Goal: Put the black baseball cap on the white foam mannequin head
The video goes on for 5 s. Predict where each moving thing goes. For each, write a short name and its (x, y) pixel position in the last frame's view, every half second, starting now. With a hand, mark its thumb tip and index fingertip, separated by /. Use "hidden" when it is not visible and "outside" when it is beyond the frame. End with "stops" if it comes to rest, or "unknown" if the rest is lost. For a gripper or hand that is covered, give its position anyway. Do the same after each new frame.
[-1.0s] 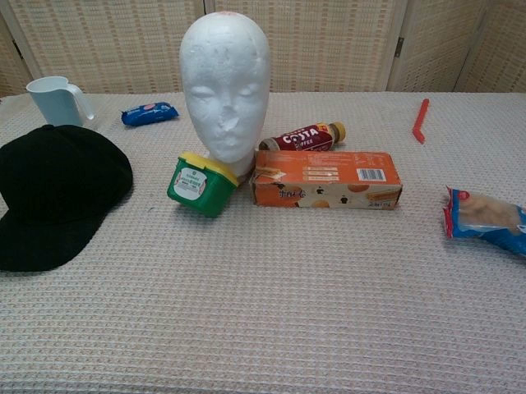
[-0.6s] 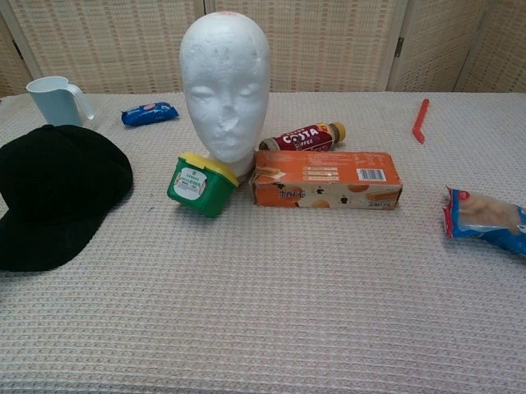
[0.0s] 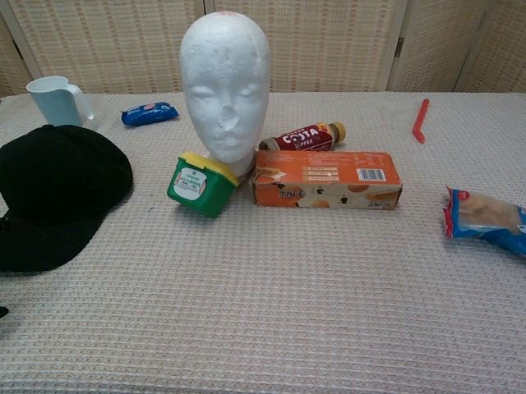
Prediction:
black baseball cap: (56, 194) (56, 194) (56, 194) (56, 193) (58, 191) (65, 177) (67, 155) (66, 134) (66, 69) (99, 12) (175, 2)
robot hand: (7, 310)/(8, 222) (10, 278)/(15, 223) (6, 284)/(28, 243) (12, 269)/(30, 239) (13, 259)/(28, 230) (8, 231)/(15, 209) (2, 195)/(3, 178) outside outside (39, 7)/(36, 0) (106, 10)/(102, 0)

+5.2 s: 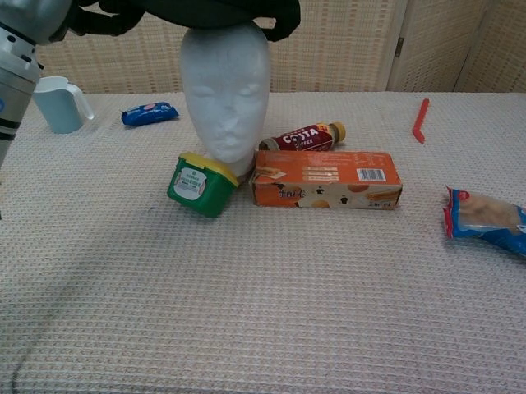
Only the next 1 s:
black baseball cap: (209, 2) (225, 58) (221, 70)
robot hand: (140, 12)/(136, 0) (150, 87)/(153, 70) (142, 108)/(160, 49)

